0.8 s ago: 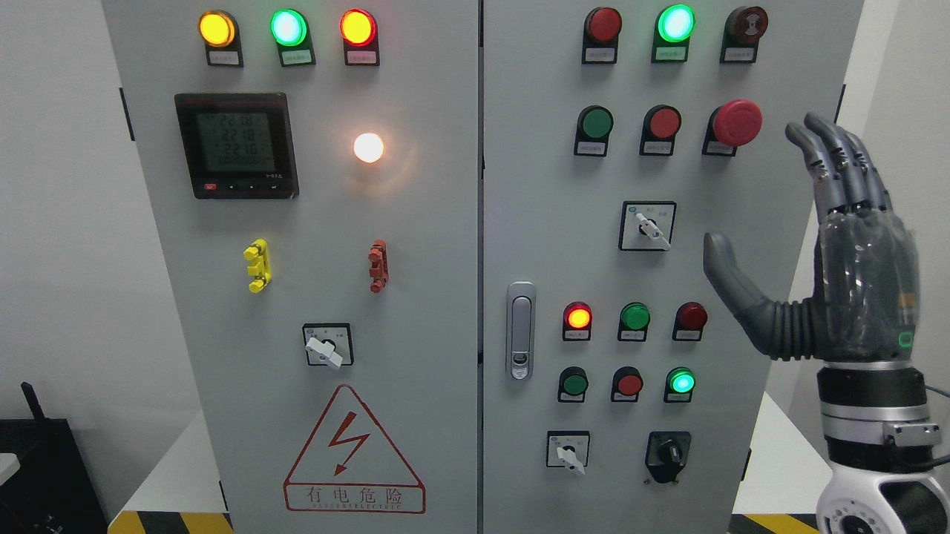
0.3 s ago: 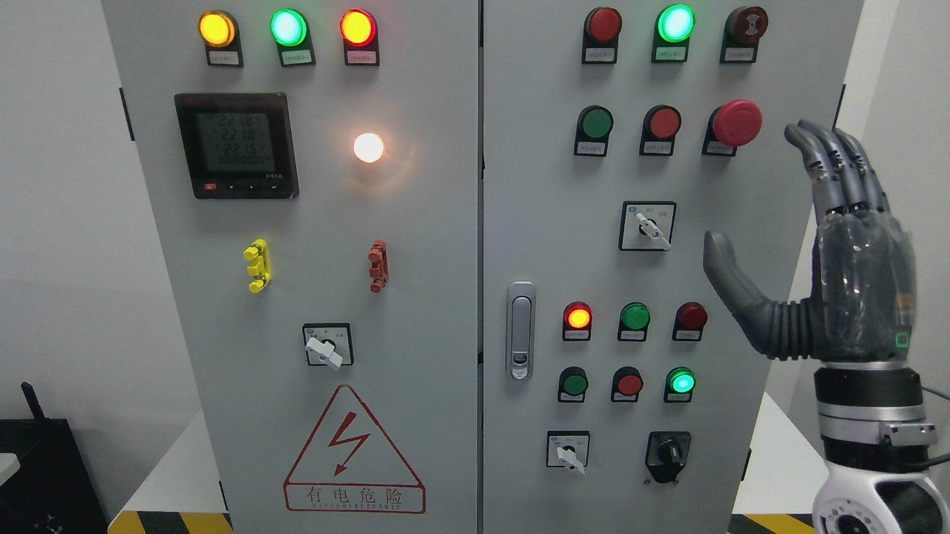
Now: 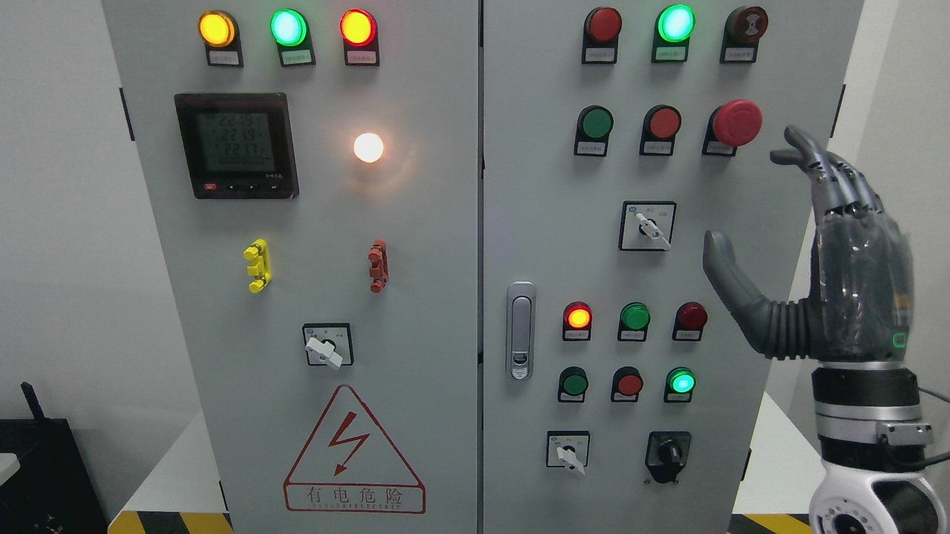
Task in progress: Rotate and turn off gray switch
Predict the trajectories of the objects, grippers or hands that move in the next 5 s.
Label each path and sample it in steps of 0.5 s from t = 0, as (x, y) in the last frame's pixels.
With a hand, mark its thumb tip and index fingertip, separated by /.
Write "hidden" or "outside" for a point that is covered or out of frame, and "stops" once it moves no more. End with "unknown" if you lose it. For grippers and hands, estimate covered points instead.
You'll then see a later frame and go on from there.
gray five-fingered robot hand: (712, 233)/(772, 156) (710, 239)/(756, 210) (696, 249)/(738, 229) (682, 256)/(720, 243) (669, 247)/(708, 240) (653, 240)/(693, 236) (639, 238)/(680, 235) (632, 237)/(673, 236) (631, 235)/(670, 236) stops

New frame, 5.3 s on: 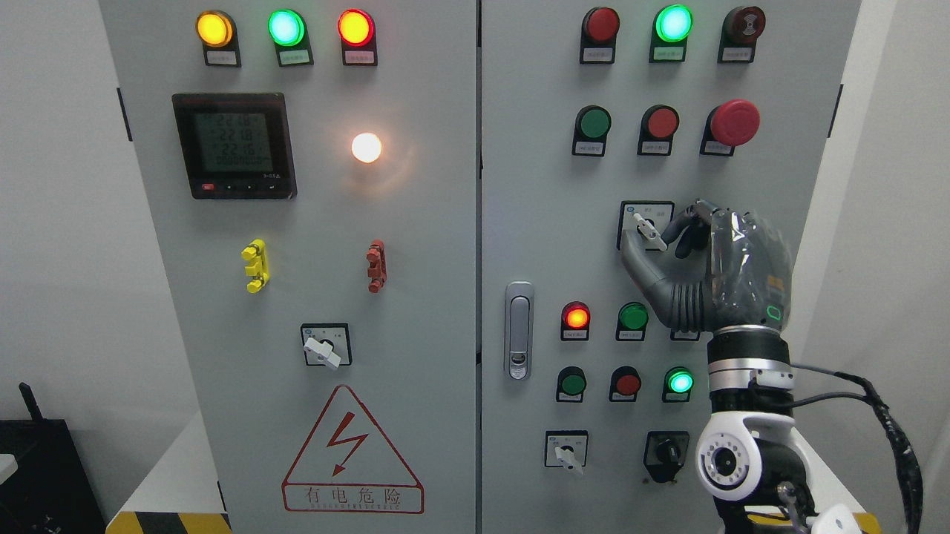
gray five-fingered robot hand: (626, 231)/(662, 239) (631, 227)/(659, 237) (631, 225)/(658, 236) (631, 223)/(657, 235) (632, 220)/(656, 236) (636, 218)/(656, 244) (639, 216)/(657, 245) (643, 222)/(663, 242) (649, 235)/(673, 235) (655, 248)/(682, 229) (676, 282)/(718, 217)

